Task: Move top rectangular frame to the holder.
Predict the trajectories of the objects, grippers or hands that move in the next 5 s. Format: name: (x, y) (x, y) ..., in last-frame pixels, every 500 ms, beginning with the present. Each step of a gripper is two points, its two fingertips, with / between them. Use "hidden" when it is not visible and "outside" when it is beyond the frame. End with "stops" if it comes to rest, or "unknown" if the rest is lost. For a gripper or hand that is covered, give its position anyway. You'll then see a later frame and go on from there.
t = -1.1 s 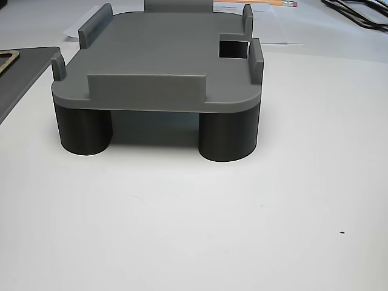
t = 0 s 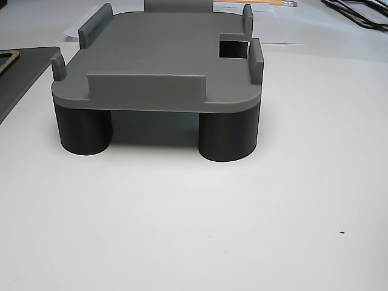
rectangular frame with tan adhesive backing: (6, 59) (6, 59) (6, 59) (6, 59) (6, 59) (6, 59) (6, 58) hidden hidden (108, 3) (151, 8)

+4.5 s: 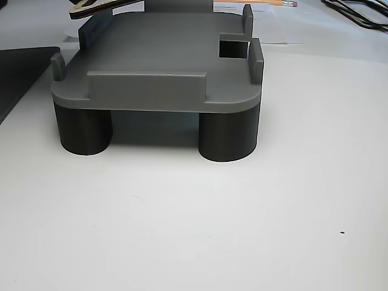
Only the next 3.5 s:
rectangular frame with tan adhesive backing: (108, 3) (151, 8) (175, 14) (169, 24) (166, 36) (164, 46) stops
black robot gripper: outside outside (80, 38)/(96, 33) (76, 44)/(95, 38) (69, 39)/(107, 31) (63, 35)/(116, 25) outside outside

